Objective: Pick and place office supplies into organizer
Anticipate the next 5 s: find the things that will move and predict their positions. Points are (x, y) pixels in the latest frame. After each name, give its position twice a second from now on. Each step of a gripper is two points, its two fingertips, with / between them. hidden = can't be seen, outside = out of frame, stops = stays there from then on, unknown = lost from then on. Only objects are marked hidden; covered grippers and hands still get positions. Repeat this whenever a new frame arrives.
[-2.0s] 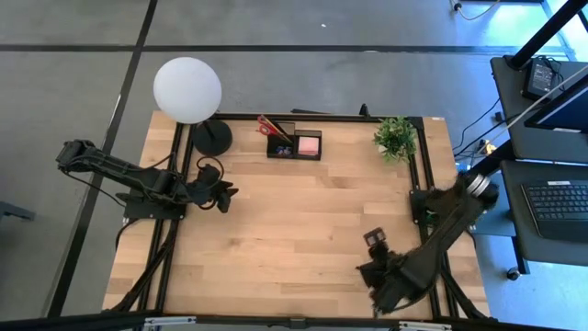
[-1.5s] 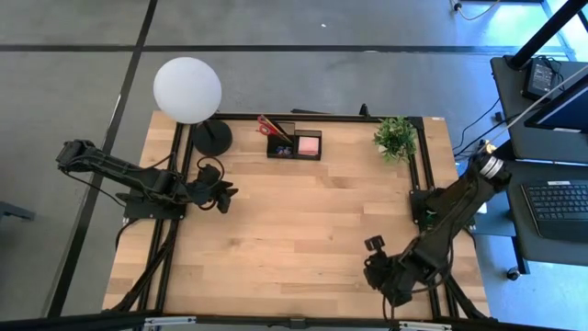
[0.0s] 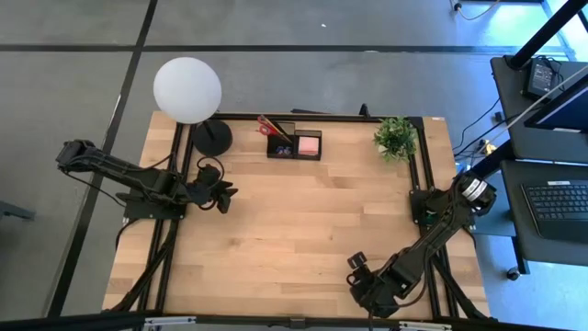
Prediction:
robot's left gripper: (233, 185)/(238, 190) (233, 185)/(238, 190) (233, 185)/(238, 190) (233, 185)/(238, 190) (233, 185)/(238, 190) (233, 185)/(238, 190) (233, 183)/(238, 189) (231, 175)/(236, 181) stops
robot's right gripper: (361, 293)/(355, 283) (361, 290)/(355, 280) (361, 291)/(355, 280) (360, 290)/(356, 282) (359, 288)/(357, 284) (354, 267)/(353, 262) (291, 204)/(292, 200) (280, 153)/(283, 149) (277, 142)/(279, 140) stops

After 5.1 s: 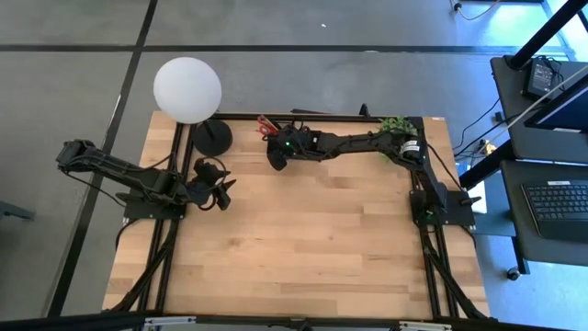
robot's left gripper: (231, 173)/(236, 180) (231, 173)/(236, 180) (231, 173)/(236, 180) (233, 171)/(238, 178) (231, 164)/(236, 171) (221, 152)/(227, 159) (201, 142)/(207, 147) (217, 155)/(221, 161) (209, 148)/(215, 153) stops
robot's right gripper: (278, 146)/(282, 143) (278, 146)/(282, 143) (278, 147)/(283, 142) (272, 153)/(277, 146) (308, 154)/(311, 146) (357, 166)/(359, 158) (370, 170)/(371, 162) stops

